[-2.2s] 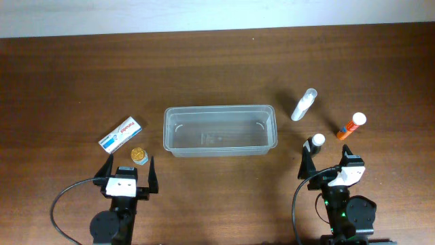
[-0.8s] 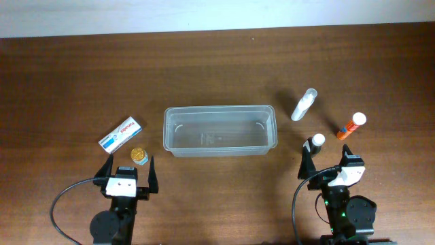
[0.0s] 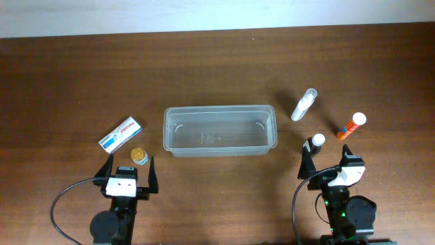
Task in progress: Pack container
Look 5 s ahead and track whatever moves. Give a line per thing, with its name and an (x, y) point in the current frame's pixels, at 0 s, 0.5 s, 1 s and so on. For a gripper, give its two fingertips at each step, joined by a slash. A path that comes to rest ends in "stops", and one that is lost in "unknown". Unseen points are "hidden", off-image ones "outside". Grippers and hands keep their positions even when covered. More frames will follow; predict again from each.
robot's right gripper: (307, 148)/(340, 147) (306, 148)/(340, 147) (307, 148)/(341, 147) (313, 139)/(349, 133) (308, 98)/(344, 102) (299, 96)/(331, 105) (303, 88)/(335, 102) (299, 86)/(330, 100) (299, 87)/(329, 103) (295, 92)/(323, 106) (293, 96)/(316, 108)

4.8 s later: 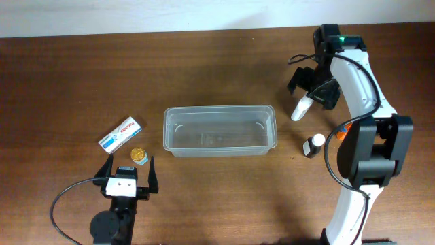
white spray bottle: (304, 105) (304, 105) (302, 105) (304, 110) (304, 96) (285, 89) (257, 106) (251, 119) (254, 123) stops
robot's right gripper: (293, 93)/(319, 107) (296, 98)/(311, 105) (296, 100)/(306, 104) (298, 108)/(305, 109) (303, 94)/(311, 95) (271, 85)/(278, 86) (237, 105)/(244, 103) (245, 118)/(253, 116) (248, 122)/(256, 121) (249, 121)/(256, 120) (251, 125)/(258, 124)

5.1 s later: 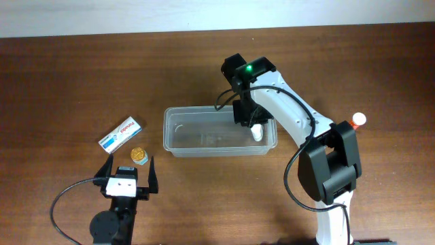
white spray bottle: (256, 127) (257, 125) (260, 124) (263, 122) stops
robot's right gripper: (251, 124)/(258, 123) (250, 123)/(260, 121) (249, 124)/(264, 122) (249, 113)/(270, 111) (259, 103)/(283, 102) (288, 90)/(315, 93) (316, 124)/(348, 131) (307, 140)/(336, 144) (302, 141)/(329, 145) (306, 146)/(321, 148) (307, 143)/(319, 145)

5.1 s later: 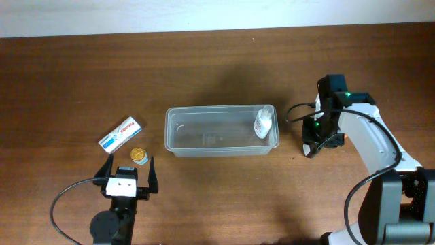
dark bottle with white cap: (313, 146) (312, 146) (315, 141) (286, 116) (260, 99) (248, 113) (247, 118) (251, 121) stops
robot's right gripper: (307, 142)/(318, 144) (308, 145)/(314, 146) (311, 139)/(317, 140) (307, 96)/(313, 97) (252, 101)/(257, 100) (244, 111)/(250, 110) (243, 117)/(248, 117) (247, 121)/(252, 121) stops

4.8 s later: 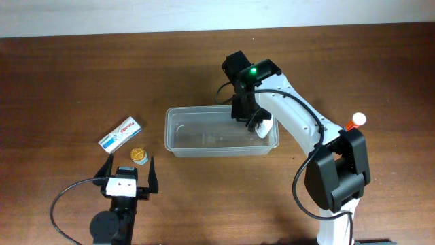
robot's right gripper: (248, 119)/(253, 119) (248, 122)/(253, 122) (246, 124)/(255, 125) (244, 124)/(257, 124) (242, 124)/(259, 124) (243, 124)/(258, 124) (246, 124)/(254, 124) (244, 124)/(257, 124) (244, 125)/(258, 124) (246, 116)/(260, 114) (248, 108)/(264, 106)

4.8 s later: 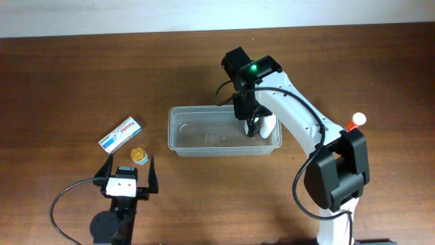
orange tube with white cap: (351, 127) (351, 127) (351, 127) (351, 127) (351, 127) (351, 127) (351, 127) (350, 127) (344, 122) (323, 96) (280, 90)
robot's right gripper: (247, 115)/(261, 113) (252, 96)/(274, 94) (313, 79)/(339, 86) (351, 97)/(376, 109) (354, 108)/(378, 119) (345, 117)/(367, 127) (344, 123)/(358, 129) (347, 124)/(352, 125) (343, 123)/(346, 124) (323, 90)/(327, 91) (276, 87)/(280, 86)

